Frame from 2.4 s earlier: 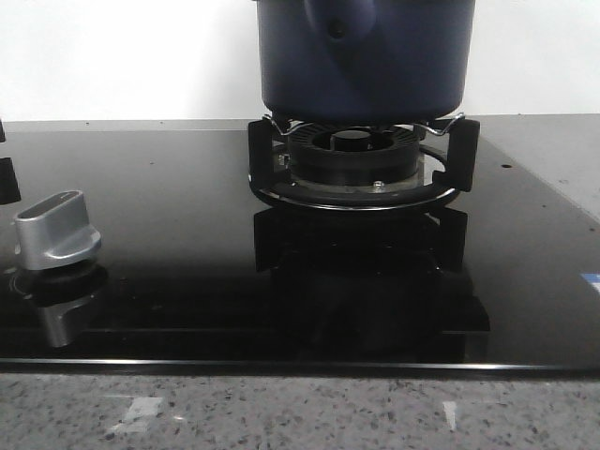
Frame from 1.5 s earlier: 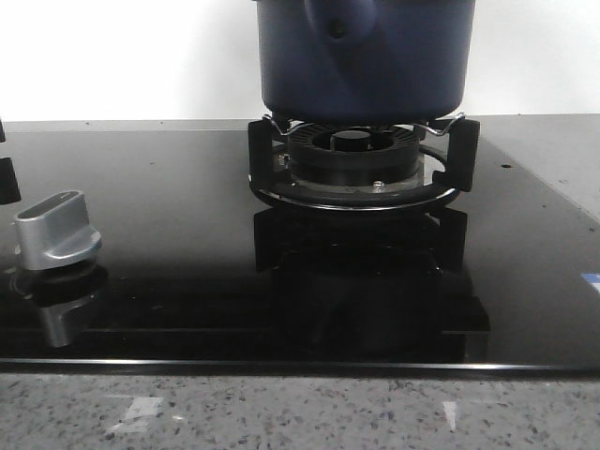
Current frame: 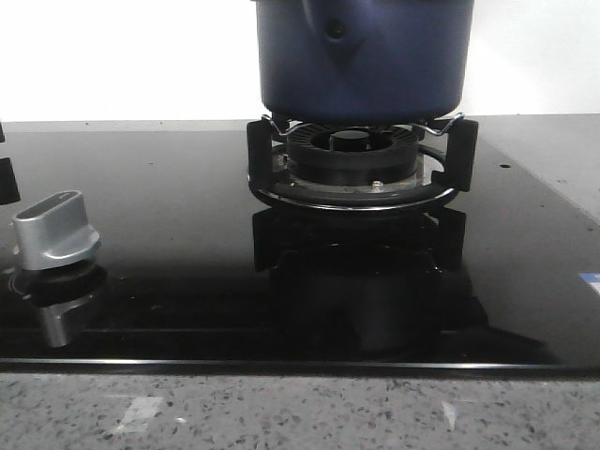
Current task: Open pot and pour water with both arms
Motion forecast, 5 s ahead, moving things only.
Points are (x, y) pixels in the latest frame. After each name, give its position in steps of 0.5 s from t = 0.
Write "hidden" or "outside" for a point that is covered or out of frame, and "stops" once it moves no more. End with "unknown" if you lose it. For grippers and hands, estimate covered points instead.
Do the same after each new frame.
light blue bowl: hidden hidden hidden (596, 94) (594, 113) stops

